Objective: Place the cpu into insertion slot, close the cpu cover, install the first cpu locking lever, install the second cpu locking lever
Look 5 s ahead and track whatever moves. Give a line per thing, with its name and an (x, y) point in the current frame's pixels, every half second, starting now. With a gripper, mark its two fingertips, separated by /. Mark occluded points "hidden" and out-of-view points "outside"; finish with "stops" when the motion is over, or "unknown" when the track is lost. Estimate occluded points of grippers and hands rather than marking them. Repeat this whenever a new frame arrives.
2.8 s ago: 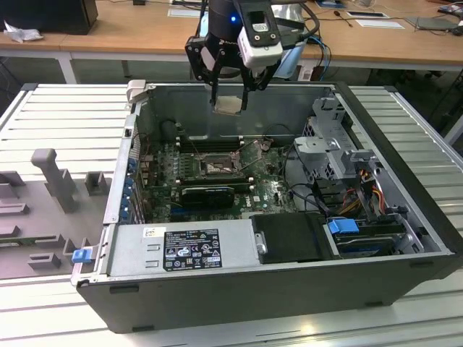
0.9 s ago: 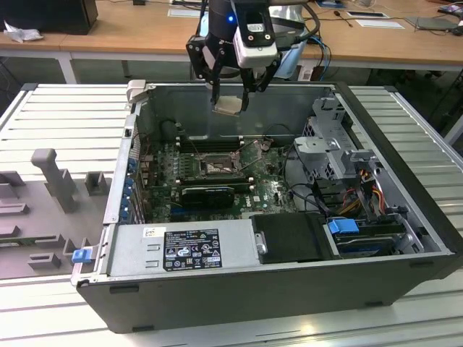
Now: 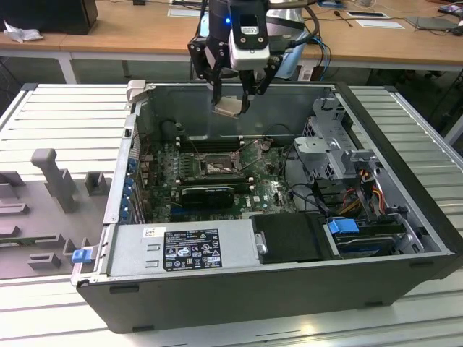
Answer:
square silver cpu: (229, 107) (229, 108) (230, 109) (230, 109) (231, 110) (231, 111) (231, 111) (232, 113) (232, 114) stops
gripper: (243, 111)/(219, 105) (243, 113)/(219, 106) (243, 114)/(221, 106) (244, 116)/(223, 106) (244, 117)/(225, 106) (244, 119)/(226, 106) (243, 119)/(228, 106) (243, 121)/(228, 108) (243, 123)/(229, 109) (242, 124)/(231, 109) (241, 126)/(234, 110)

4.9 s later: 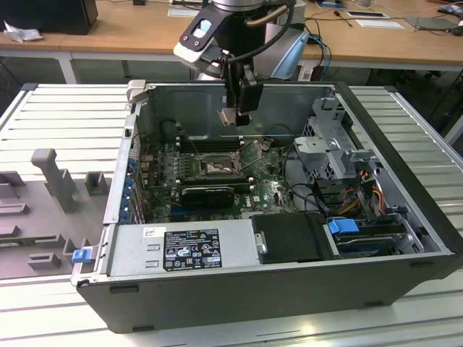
square silver cpu: (233, 116) (233, 120) (233, 123) (233, 125) (232, 127) (232, 128) (232, 130) (232, 131) (231, 133) (231, 134) (230, 136)
gripper: (241, 125)/(233, 110) (240, 127)/(235, 112) (239, 132)/(234, 117) (239, 133)/(235, 118) (238, 137)/(236, 121) (238, 139)/(235, 123) (237, 140)/(235, 124) (236, 141)/(234, 126) (236, 143)/(234, 127) stops

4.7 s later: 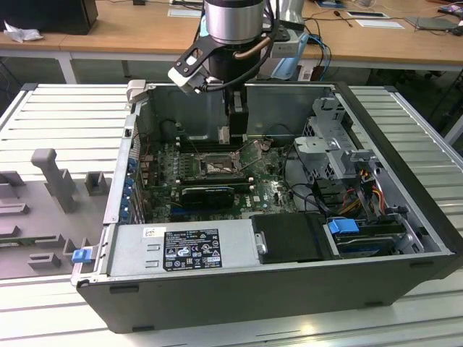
square silver cpu: (231, 135) (230, 137) (230, 140) (229, 143) (228, 147) (227, 151) (225, 154) (222, 156) (220, 158) (218, 160) (218, 162)
gripper: (236, 145)/(234, 129) (236, 147)/(234, 131) (235, 150)/(233, 134) (233, 154)/(232, 139) (232, 157)/(230, 142) (231, 162)/(229, 147) (229, 164)/(226, 149) (226, 165)/(224, 151) (223, 167)/(221, 152) (222, 169)/(220, 154) (221, 170)/(219, 156)

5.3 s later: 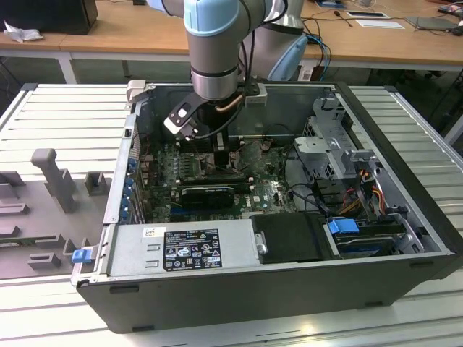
gripper: (221, 172)/(219, 157) (221, 173)/(219, 159) (221, 173)/(219, 158) (221, 172)/(219, 155) (221, 170)/(219, 156) (221, 165)/(220, 160) (220, 162)/(220, 161) (221, 160)/(221, 160) (222, 160)/(222, 159) (224, 157)/(224, 157) (227, 157)/(227, 157)

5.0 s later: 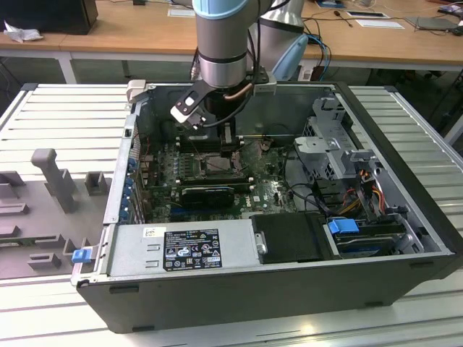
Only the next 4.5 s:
gripper: (227, 157)/(227, 157) (227, 157)/(227, 157) (228, 156)/(228, 156) (228, 156)/(228, 156) (228, 156)/(228, 156) (228, 155)/(228, 155) (228, 153)/(228, 152) (230, 151)/(230, 151) (235, 149)/(235, 149) (237, 148)/(237, 147)

